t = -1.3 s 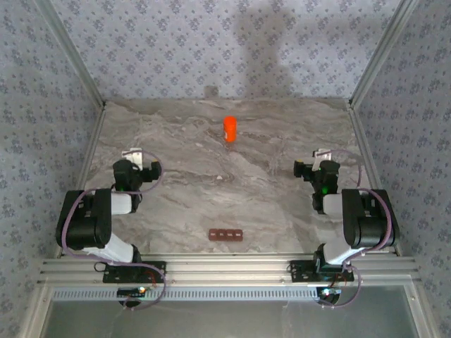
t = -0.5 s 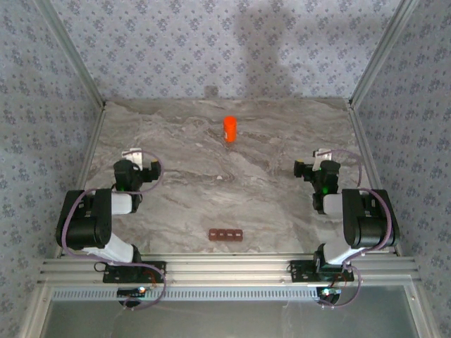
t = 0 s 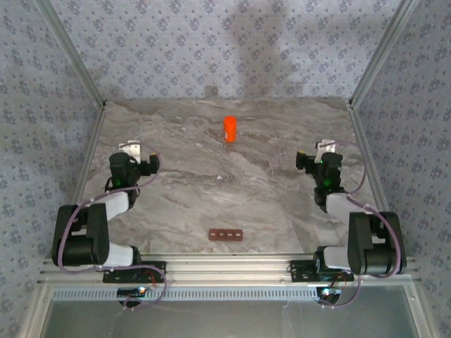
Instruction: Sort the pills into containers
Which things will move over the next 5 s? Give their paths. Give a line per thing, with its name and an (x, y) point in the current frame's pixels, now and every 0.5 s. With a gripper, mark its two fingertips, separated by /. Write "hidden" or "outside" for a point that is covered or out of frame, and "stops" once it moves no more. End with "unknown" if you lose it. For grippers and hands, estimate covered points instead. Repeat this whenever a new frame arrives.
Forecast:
brown pill organizer: (225, 235) (225, 235) (225, 235) (225, 235) (227, 230) (228, 225) (234, 211) (236, 204) (236, 204) (237, 204) (236, 185)
robot's left gripper: (130, 154)/(154, 154) (120, 147)/(144, 139) (152, 160)/(176, 154) (156, 167)/(179, 161) (157, 165)/(180, 158) (156, 163)/(180, 156) (157, 163)/(180, 156) (160, 164)/(183, 157) (161, 164)/(184, 158) (164, 166)/(186, 159) (183, 162)/(199, 152)
robot's right gripper: (303, 152)/(328, 154) (295, 146)/(316, 153) (234, 207)/(253, 194) (230, 235)/(246, 215) (223, 247)/(234, 223) (226, 231)/(240, 210) (227, 202)/(245, 187) (229, 209)/(247, 199) (231, 213)/(246, 206) (235, 210)/(245, 206) (235, 189)/(244, 186)

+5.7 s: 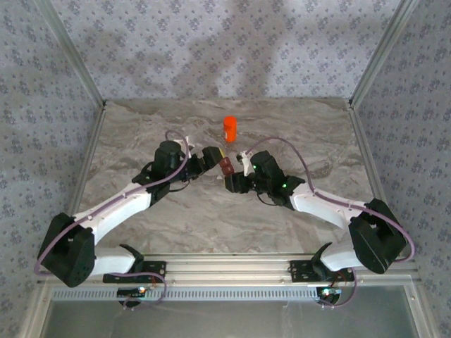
brown pill organizer: (230, 173) (229, 172) (228, 171) (228, 170) (228, 172) (228, 178) (223, 188) (221, 194) (224, 195) (230, 192) (231, 192)
robot's left gripper: (210, 165)/(223, 155) (216, 163)/(228, 152) (219, 162)/(232, 152) (220, 161)/(233, 151) (223, 159)/(235, 148) (213, 156)/(227, 146) (179, 166)/(195, 153) (178, 170)/(194, 157) (178, 170)/(195, 157) (179, 171)/(196, 159) (184, 174)/(207, 171)
robot's right gripper: (225, 180)/(234, 177) (224, 180)/(232, 177) (223, 180)/(231, 177) (224, 180)/(231, 177) (223, 179)/(231, 177) (223, 182)/(231, 180) (219, 196)/(227, 191) (218, 205)/(230, 196) (229, 205)/(246, 196) (244, 196)/(263, 191) (238, 186)/(257, 183)

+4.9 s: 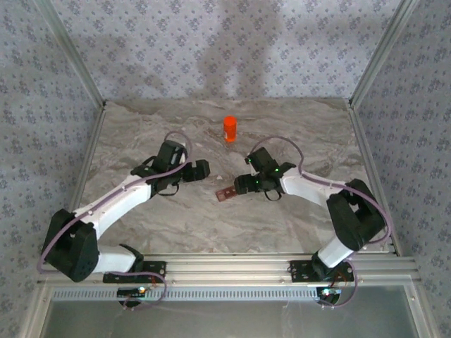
robot's left gripper: (184, 173)/(206, 168) (188, 179)/(211, 183) (189, 181)/(212, 186) (190, 181)/(213, 188) (195, 184)/(217, 193) (202, 187)/(222, 200) (195, 177)/(216, 188) (193, 177)/(214, 187) (195, 166)/(219, 171) (190, 180)/(213, 179) (194, 182)/(215, 178)
robot's right gripper: (239, 187)/(258, 184) (238, 187)/(256, 185) (237, 186)/(255, 184) (239, 182)/(257, 181) (239, 185)/(257, 184) (239, 184)/(257, 184) (240, 184)/(257, 184) (239, 184)/(257, 184) (238, 186)/(256, 186) (232, 189)/(249, 189) (226, 192)/(243, 192)

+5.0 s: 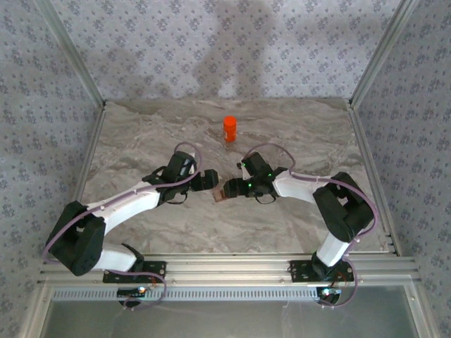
brown pill organizer: (228, 192) (219, 197) (219, 197) (219, 197) (224, 196) (230, 195) stops
robot's left gripper: (194, 182)/(215, 178) (193, 180)/(214, 175) (192, 187)/(213, 181) (202, 196)/(223, 192) (210, 198)/(231, 195) (215, 196)/(236, 192) (214, 195)/(235, 192) (189, 171)/(209, 165) (174, 175)/(194, 166) (174, 177)/(193, 167) (172, 178)/(191, 169)
robot's right gripper: (227, 192)/(244, 191) (218, 199)/(235, 197) (234, 186)/(252, 186) (253, 176)/(271, 180) (255, 176)/(273, 181) (257, 178)/(274, 182) (256, 172)/(277, 177) (246, 144)/(265, 147) (224, 125)/(245, 122) (220, 124)/(237, 121) (224, 125)/(234, 123)

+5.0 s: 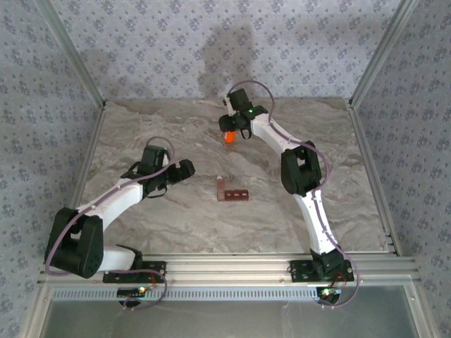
orange pill bottle: (230, 130) (236, 134) (242, 137) (245, 140) (237, 147) (232, 151) (231, 152) (230, 152) (229, 146) stops
robot's left gripper: (172, 178)/(191, 169) (172, 159)/(193, 155) (198, 144)/(218, 153) (222, 147)/(237, 164) (225, 143)/(240, 161) (225, 144)/(239, 159) (226, 146)/(238, 160) (229, 151)/(237, 160) (224, 148)/(233, 156) stops
robot's right gripper: (224, 125)/(233, 123) (230, 128)/(241, 126) (247, 121)/(258, 121) (245, 129)/(254, 131) (235, 137)/(244, 138) (230, 142)/(239, 143) (228, 144)/(237, 145) (226, 145)/(235, 146) (239, 136)/(253, 140) (235, 133)/(249, 138) (228, 133)/(241, 138)

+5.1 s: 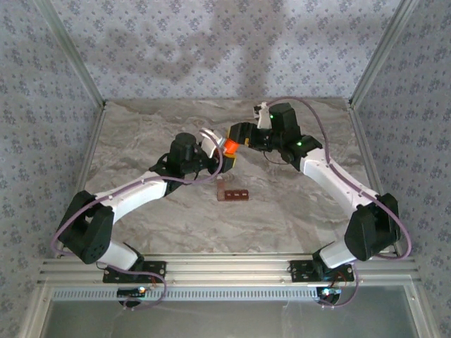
robot's right gripper: (229, 133)/(239, 137) (234, 138)/(239, 139) (248, 127)/(257, 131) (238, 128)/(250, 135) (230, 131)/(241, 137) (234, 134)/(239, 135) (248, 121)/(258, 127) (237, 125)/(249, 133) (233, 129)/(240, 134) (234, 126)/(240, 126) (244, 122)/(256, 130)

